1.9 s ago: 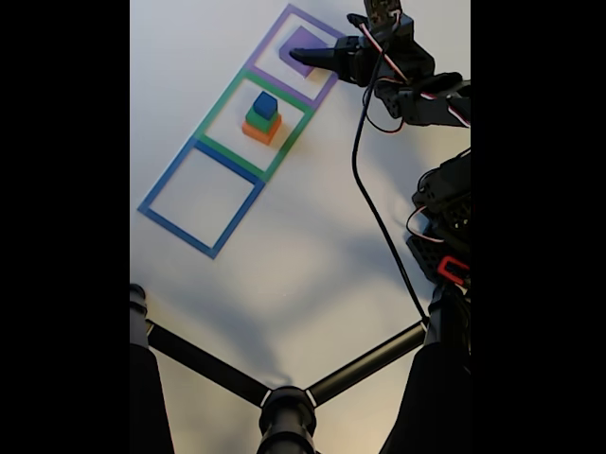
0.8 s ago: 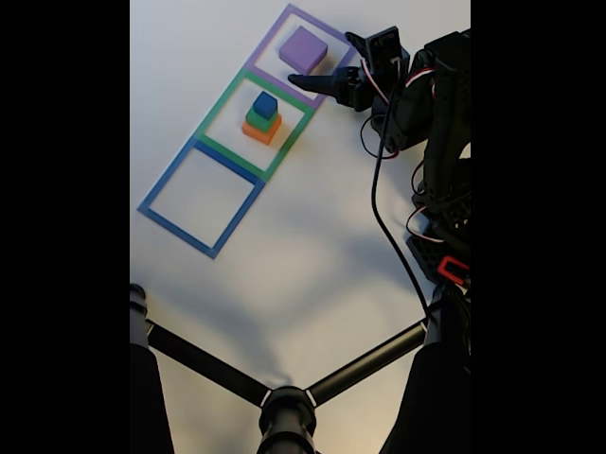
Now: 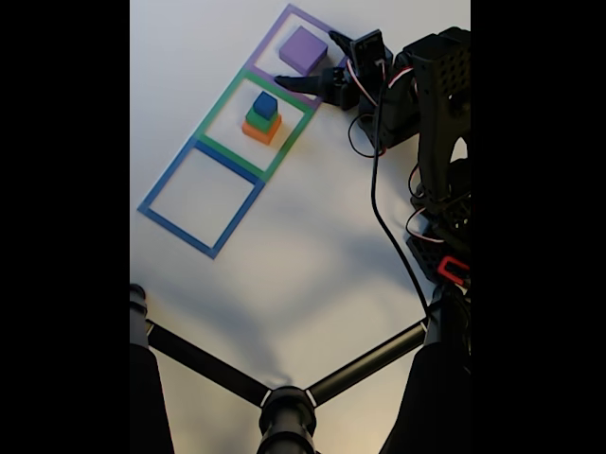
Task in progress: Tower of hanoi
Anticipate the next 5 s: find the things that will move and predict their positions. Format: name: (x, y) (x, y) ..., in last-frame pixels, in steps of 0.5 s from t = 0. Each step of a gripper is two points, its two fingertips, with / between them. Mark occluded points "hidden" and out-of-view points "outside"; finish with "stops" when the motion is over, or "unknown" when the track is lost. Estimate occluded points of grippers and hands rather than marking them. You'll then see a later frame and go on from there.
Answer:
large purple block: (303, 50) (303, 50) (303, 50) (304, 48) (308, 43) (305, 35) (299, 26) hidden (269, 7) (247, 82) (229, 149)
black robot gripper: (275, 79)/(329, 32) (271, 78)/(326, 29) (273, 77)/(326, 32) (278, 71)/(326, 33) (289, 58)/(328, 34) (287, 48)/(325, 27) (282, 40)/(320, 18) outside (260, 27)/(289, 0) (241, 110)/(268, 64) (227, 177)/(244, 128)

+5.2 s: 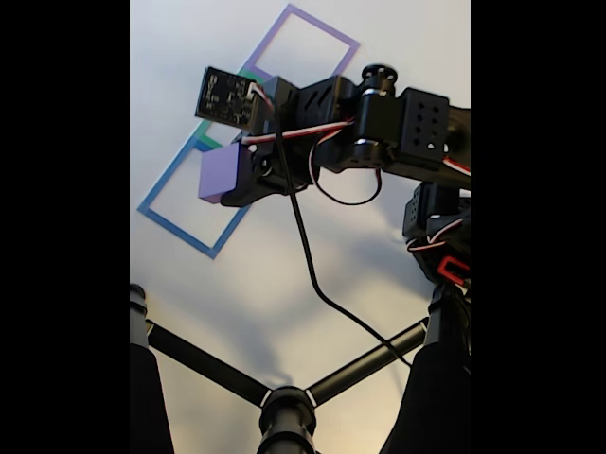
large purple block: (223, 173) (209, 183) (213, 182) (209, 190) stops
black robot gripper: (222, 201)/(235, 151) (204, 207)/(218, 158) (208, 205)/(220, 160) (205, 213)/(217, 169) (202, 218)/(212, 172) (195, 221)/(204, 172) (189, 225)/(196, 172) (183, 229)/(188, 171) (245, 161)/(251, 123) (308, 94)/(314, 75) (327, 99)/(351, 65)

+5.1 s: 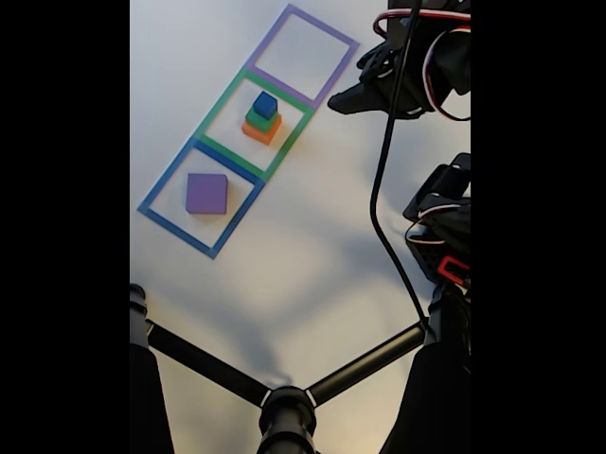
small blue block: (265, 105) (265, 105) (265, 105) (265, 105) (265, 105) (265, 105) (265, 105) (265, 105) (265, 105) (264, 106) (252, 97)
black robot gripper: (329, 104)/(357, 64) (287, 117)/(325, 64) (277, 118)/(319, 65) (274, 120)/(316, 69) (265, 131)/(304, 79) (248, 136)/(284, 82) (242, 131)/(274, 84) (241, 125)/(267, 87) (245, 119)/(268, 91) (252, 116)/(269, 94) (241, 106)/(257, 85)

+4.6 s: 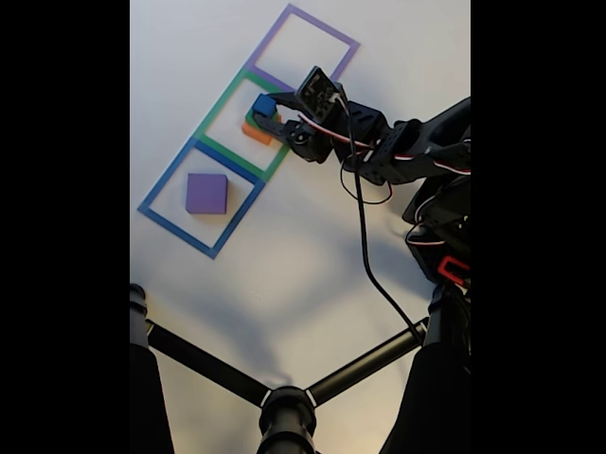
small blue block: (264, 106) (249, 95) (260, 90) (299, 116) (274, 150) (232, 167) (209, 179) (211, 185) stops
black robot gripper: (254, 115)/(269, 95) (238, 103)/(254, 83) (250, 105)/(266, 81) (293, 135)/(306, 107) (270, 169)/(279, 142) (226, 183)/(235, 157) (201, 192)/(210, 166) (204, 200)/(212, 173) (199, 214)/(211, 173) (180, 209)/(189, 159) (219, 139)/(223, 118)

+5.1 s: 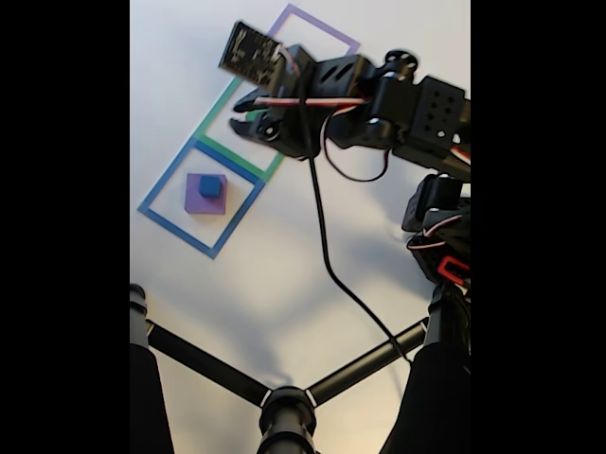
black robot gripper: (230, 122)/(233, 109) (256, 118)/(276, 90) (283, 113)/(320, 70) (290, 115)/(337, 63) (274, 125)/(316, 72) (261, 133)/(299, 78) (253, 137)/(288, 82) (246, 142)/(279, 87) (242, 148)/(274, 92) (243, 141)/(270, 96) (244, 130)/(267, 98)

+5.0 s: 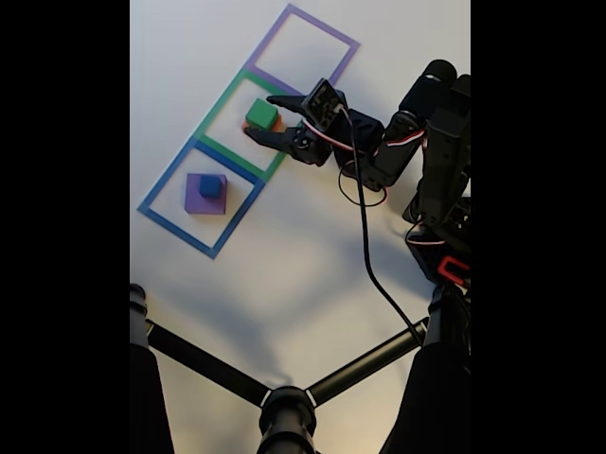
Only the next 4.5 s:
green block: (261, 114) (263, 113) (249, 106) (235, 78) (291, 2) (384, 0) (358, 7) (330, 15) (319, 41) (313, 53)
black robot gripper: (244, 130)/(267, 98) (249, 121)/(267, 98) (233, 114)/(252, 91) (220, 91)/(240, 63) (277, 20)/(299, 0) (383, 5)/(401, 0) (347, 12)/(371, 2) (313, 21)/(342, 6) (303, 44)/(329, 30) (297, 57)/(323, 43)

